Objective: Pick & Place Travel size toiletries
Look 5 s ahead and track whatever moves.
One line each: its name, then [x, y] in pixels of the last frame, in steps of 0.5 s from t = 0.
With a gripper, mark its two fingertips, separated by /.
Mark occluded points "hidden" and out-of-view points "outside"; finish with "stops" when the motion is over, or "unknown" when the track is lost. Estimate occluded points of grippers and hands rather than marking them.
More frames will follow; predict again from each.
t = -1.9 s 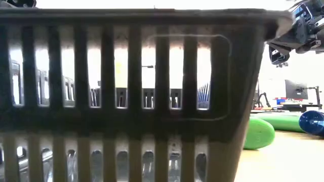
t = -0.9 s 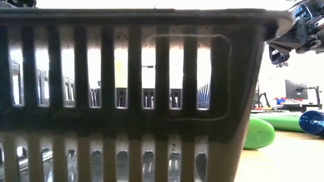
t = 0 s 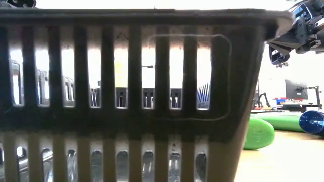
left gripper: [57, 53]/[54, 54] [57, 53]/[54, 54] [57, 53]/[54, 54] [57, 53]/[54, 54] [57, 53]/[54, 54] [57, 53]/[54, 54] [57, 53]/[54, 54] [57, 53]/[54, 54] [57, 53]/[54, 54] [64, 56]/[62, 57] [64, 56]/[62, 57]

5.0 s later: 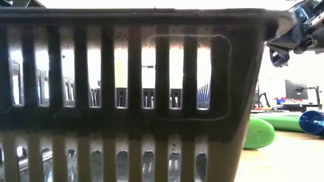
right gripper: [260, 42]/[263, 44] [257, 48]/[260, 50] [254, 49]/[258, 51] [252, 41]/[256, 43] [252, 44]/[255, 46] [267, 63]/[270, 63] [284, 86]/[288, 86] [294, 95]/[298, 95] [303, 105]/[308, 105] [302, 106]/[302, 104] [309, 114]/[304, 110]

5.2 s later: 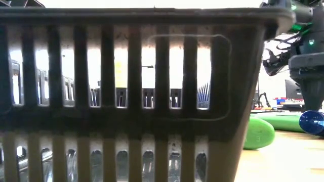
right gripper: [314, 120]/[308, 114] [318, 127]/[309, 123] [318, 127]/[310, 124] [317, 127]/[310, 124] [317, 127]/[310, 124] [317, 127]/[310, 124] [305, 118]/[302, 115] [291, 105]/[290, 102] [276, 93]/[279, 90] [243, 58]/[247, 57] [222, 40]/[226, 40]

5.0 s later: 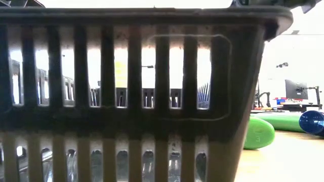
right gripper: [223, 40]/[227, 40] [211, 38]/[215, 38] [194, 51]/[199, 50] [177, 64]/[182, 63] [161, 77]/[165, 76] [159, 95]/[164, 93] [160, 105]/[165, 104] [160, 113]/[167, 110] [160, 103]/[167, 100] [160, 92]/[167, 90] [160, 80]/[167, 78]

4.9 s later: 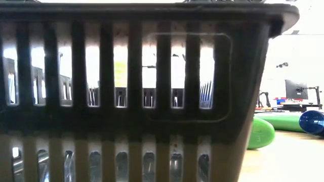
right gripper: [160, 82]/[167, 80] [161, 67]/[168, 65] [162, 53]/[169, 51] [163, 45]/[169, 43] [168, 37]/[175, 36] [183, 34]/[189, 33] [199, 35]/[204, 35] [213, 38]/[219, 38] [226, 41]/[231, 41] [230, 43]/[235, 43] [235, 46]/[240, 46]

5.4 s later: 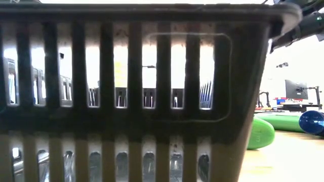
left gripper: [64, 54]/[63, 58] [67, 54]/[63, 61] [69, 55]/[63, 63] [70, 58]/[63, 64] [69, 63]/[64, 67] [69, 68]/[64, 70] [68, 71]/[64, 72] [66, 71]/[62, 72] [63, 77]/[59, 77] [59, 87]/[54, 86] [57, 94]/[51, 92]

